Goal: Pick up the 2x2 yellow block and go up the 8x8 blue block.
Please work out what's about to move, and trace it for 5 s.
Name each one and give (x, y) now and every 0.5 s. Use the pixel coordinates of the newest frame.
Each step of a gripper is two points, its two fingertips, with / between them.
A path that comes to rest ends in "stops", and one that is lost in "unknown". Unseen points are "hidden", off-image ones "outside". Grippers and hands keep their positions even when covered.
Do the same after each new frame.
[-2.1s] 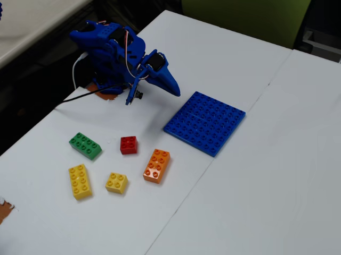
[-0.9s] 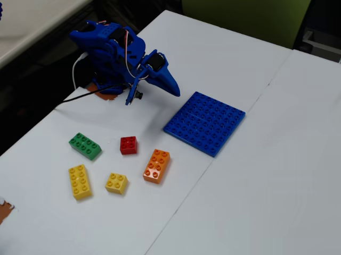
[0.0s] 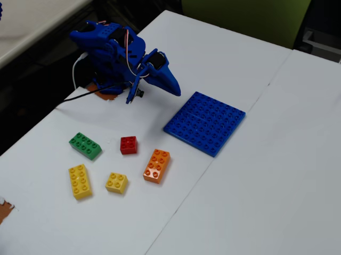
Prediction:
yellow 2x2 block: (117, 183) (117, 183) (117, 183) (117, 183) (117, 183) (117, 183) (117, 183) (117, 183) (117, 183) (117, 183) (119, 160)
blue robot gripper: (179, 96)/(181, 95) (181, 87)/(183, 85) (168, 101)/(171, 99) (152, 121)/(155, 118) (136, 141)/(140, 138) (118, 168)/(122, 162) (112, 182)/(121, 164) (112, 188)/(122, 168) (113, 193)/(123, 173) (114, 193)/(122, 177) (115, 171)/(124, 156)

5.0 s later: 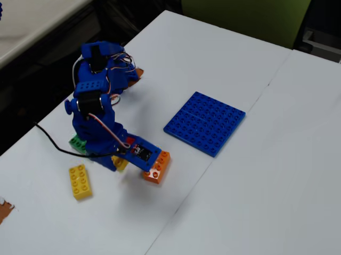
yellow 2x2 block: (119, 160) (149, 123) (177, 93) (199, 80) (203, 88) (204, 94) stops
blue robot gripper: (115, 171)/(124, 156) (143, 133)/(155, 119) (170, 103)/(184, 89) (193, 90)/(205, 76) (197, 98)/(207, 84) (199, 103)/(209, 89) stops

